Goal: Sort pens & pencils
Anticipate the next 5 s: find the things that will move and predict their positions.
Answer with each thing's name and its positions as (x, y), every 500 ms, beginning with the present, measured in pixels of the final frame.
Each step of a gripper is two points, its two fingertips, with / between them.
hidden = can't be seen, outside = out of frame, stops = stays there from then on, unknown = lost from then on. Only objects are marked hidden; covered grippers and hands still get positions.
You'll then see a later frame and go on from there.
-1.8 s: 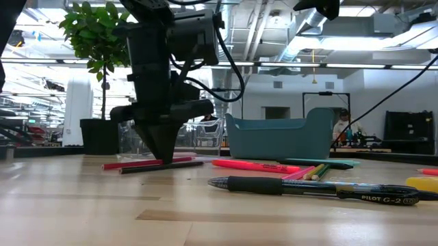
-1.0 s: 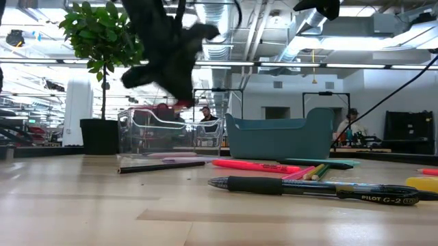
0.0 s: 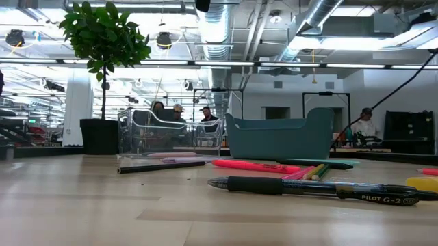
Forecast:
red pencil: hidden hidden (242, 3) (257, 35) (285, 111) hidden hidden hidden hidden hidden hidden
black pencil: (162, 167) (162, 167) (162, 167) (162, 167) (162, 167) (162, 167) (162, 167) (162, 167) (155, 167) (152, 161) (194, 52)
robot's left gripper: outside outside outside (234, 7)/outside (207, 15)/(214, 4) (195, 22)/(201, 13) (177, 53)/(186, 41) (156, 159)/(168, 160) (145, 178)/(151, 181) (158, 160)/(158, 160) (209, 50)/(209, 49)
robot's right gripper: outside outside outside outside (268, 101)/(269, 101) (273, 137)/(274, 137) (265, 97)/(272, 99) (279, 54)/(286, 59) (281, 55)/(287, 60) (279, 43)/(284, 50) outside

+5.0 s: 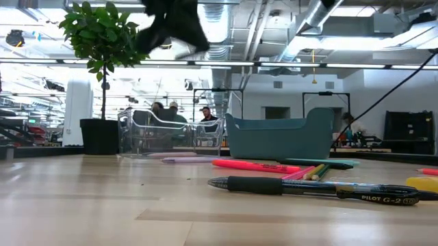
black pencil: (194, 52) hidden hidden hidden hidden (274, 62) (279, 94) (285, 126) hidden hidden hidden
robot's left gripper: (209, 50)/(209, 49) outside outside outside outside (195, 18)/(204, 5) (179, 10)/outside (177, 11)/outside (169, 23)/(178, 8) (239, 83)/(249, 69) (271, 151)/(288, 142)
robot's right gripper: outside outside outside outside outside (267, 58)/(268, 58) (276, 103)/(276, 103) (280, 126)/(281, 126) (276, 113)/(281, 114) (293, 40)/(298, 47) (312, 19)/(315, 29)

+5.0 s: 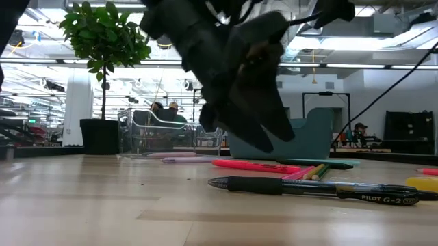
pink pencil: (297, 174) (287, 174) (271, 173) (255, 144) (264, 36) hidden hidden hidden hidden (288, 53) (281, 115)
yellow pencil: (313, 172) (315, 170) (321, 169) stops
green pencil: (320, 173) (322, 173) (329, 173) (333, 174) stops
robot's left gripper: (271, 151)/(288, 142) (261, 183)/(286, 187) (233, 194)/(237, 195) (229, 150)/(229, 150) (243, 10)/(243, 10) outside outside outside outside outside outside
robot's right gripper: (312, 19)/(315, 29) (313, 10)/(315, 22) outside/(318, 14) outside outside outside outside outside outside (283, 57)/(284, 58) (281, 122)/(282, 122)

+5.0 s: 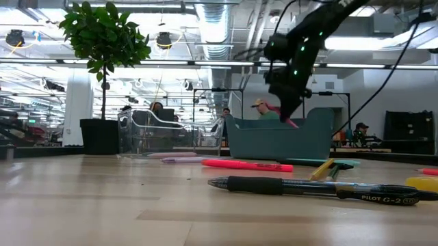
pink pencil: (281, 115) (281, 129) hidden hidden hidden hidden hidden hidden hidden hidden hidden
yellow pencil: (322, 169) (322, 169) (322, 169) (322, 169) (322, 169) (314, 167) (304, 164) (307, 114) (320, 42) hidden hidden
robot's left gripper: outside outside (179, 36)/(184, 25) (249, 94)/(259, 85) (317, 136)/(343, 133) (304, 159)/(327, 162) (313, 170)/(314, 170) (327, 122)/(327, 122) outside outside outside
robot's right gripper: (281, 122)/(282, 122) (281, 127)/(285, 127) (274, 75)/(283, 81) (310, 29)/(318, 39) (330, 7)/(334, 21) outside/(346, 4) outside/(348, 1) outside/(348, 1) outside outside outside

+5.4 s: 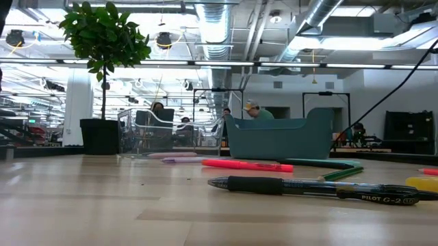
yellow pencil: hidden hidden hidden (285, 74) (283, 112) hidden hidden hidden hidden hidden hidden
robot's left gripper: outside outside outside outside outside outside outside (360, 140)/(395, 143) (362, 176)/(395, 182) (354, 65)/(382, 57) outside
robot's right gripper: outside outside outside (282, 58)/(283, 58) (286, 127)/(287, 126) (285, 122)/(290, 120) (315, 45)/(322, 51) (342, 35)/(347, 43) (344, 27)/(346, 38) stops

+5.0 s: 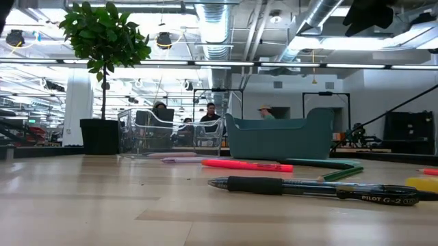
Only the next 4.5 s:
green pencil: (341, 174) (341, 174) (340, 174) (339, 174) (339, 174) (336, 170) (333, 147) (313, 71) hidden hidden
robot's left gripper: outside (315, 27)/(336, 8) (318, 87)/(340, 76) (322, 127)/(343, 122) (331, 161)/(354, 157) (324, 189)/(341, 189) (333, 190)/(334, 189) (330, 66)/(331, 65) outside outside
robot's right gripper: (344, 25)/(347, 36) (345, 24)/(347, 36) (340, 20)/(343, 33) (340, 21)/(344, 34) (340, 21)/(345, 34) (340, 21)/(345, 34) (340, 20)/(345, 34) (340, 17)/(345, 31) outside outside

